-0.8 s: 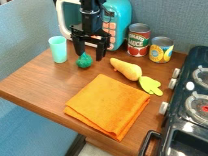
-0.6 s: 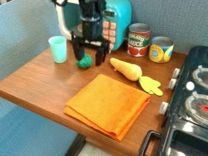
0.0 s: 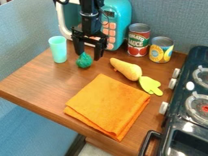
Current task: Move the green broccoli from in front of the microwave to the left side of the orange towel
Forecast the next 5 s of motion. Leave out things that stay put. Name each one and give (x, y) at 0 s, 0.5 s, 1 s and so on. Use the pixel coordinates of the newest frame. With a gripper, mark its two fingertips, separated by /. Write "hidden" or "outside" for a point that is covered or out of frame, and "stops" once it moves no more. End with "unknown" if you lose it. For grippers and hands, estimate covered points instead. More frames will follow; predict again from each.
green toy broccoli: (84, 60) (84, 60) (84, 60) (84, 60) (84, 60) (84, 60) (84, 61) (80, 61) (72, 70) (64, 82) (55, 86)
black robot gripper: (80, 54)/(97, 60) (78, 55)/(95, 61) (73, 54)/(90, 59) (69, 53)/(86, 58) (67, 51)/(84, 56) (74, 55)/(88, 58) (79, 58)/(90, 60) (76, 57)/(85, 60) (68, 65)/(77, 68) (60, 77)/(69, 80) (51, 80)/(60, 83)

